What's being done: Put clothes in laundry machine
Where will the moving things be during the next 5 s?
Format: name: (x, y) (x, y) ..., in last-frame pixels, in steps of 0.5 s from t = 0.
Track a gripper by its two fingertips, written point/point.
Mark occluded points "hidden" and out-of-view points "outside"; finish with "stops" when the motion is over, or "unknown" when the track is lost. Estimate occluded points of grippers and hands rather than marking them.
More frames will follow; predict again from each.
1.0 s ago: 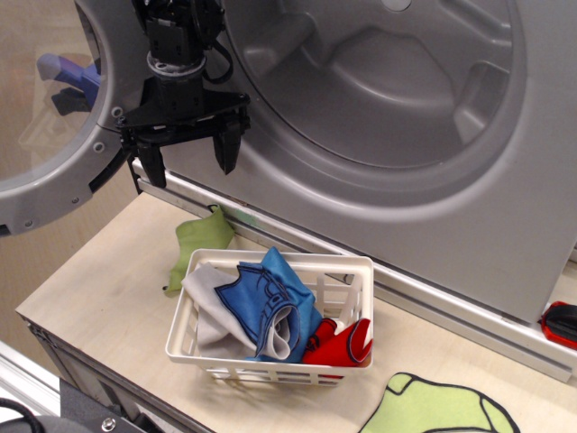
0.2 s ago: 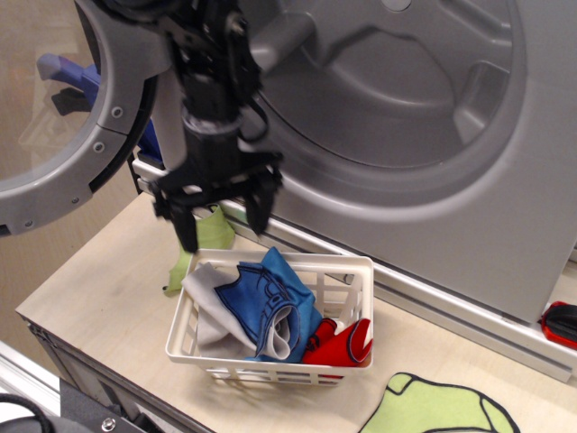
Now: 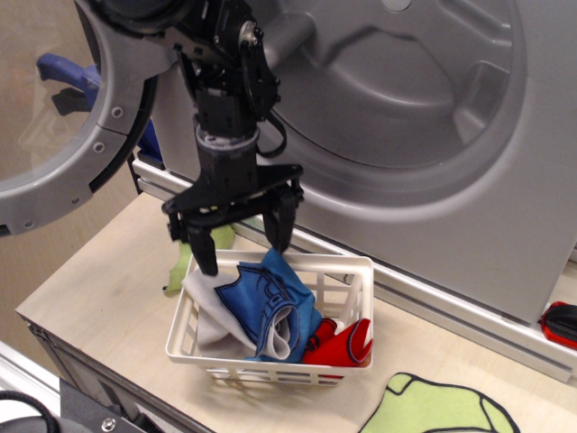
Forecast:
dark blue and grey cloth: (243, 311) (244, 313) (244, 316) (247, 320) (250, 323) (243, 307) (238, 272) (269, 193) (303, 148) (336, 133) (362, 133)
bright blue cloth: (288, 305) (288, 313) (288, 321) (287, 324) (285, 327) (282, 314) (284, 283) (318, 203) (351, 159) (385, 143) (406, 142)
red cloth: (336, 346) (335, 346) (334, 345) (332, 344) (330, 344) (335, 347) (347, 345) (317, 346) stops
black gripper: (210, 274)/(280, 252) (228, 307)/(296, 282) (246, 339)/(311, 313) (254, 342)/(303, 320) (266, 340)/(292, 325) (259, 317)/(290, 301) (256, 272)/(288, 256) (290, 189)/(322, 175) (324, 147)/(354, 131) (356, 134)/(385, 120) (380, 135)/(407, 121)

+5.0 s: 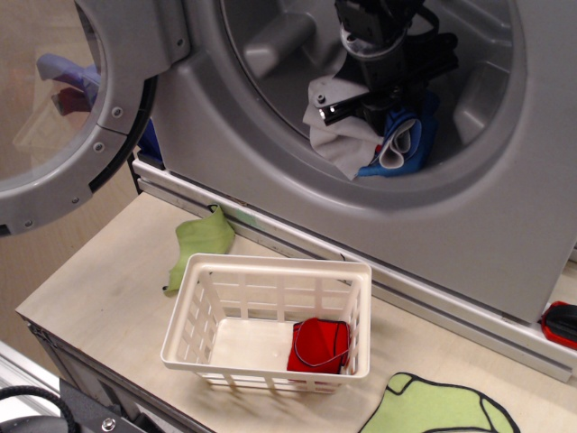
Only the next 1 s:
black gripper: (380, 135)/(407, 121) (369, 138)/(419, 113) (359, 140)/(432, 106)

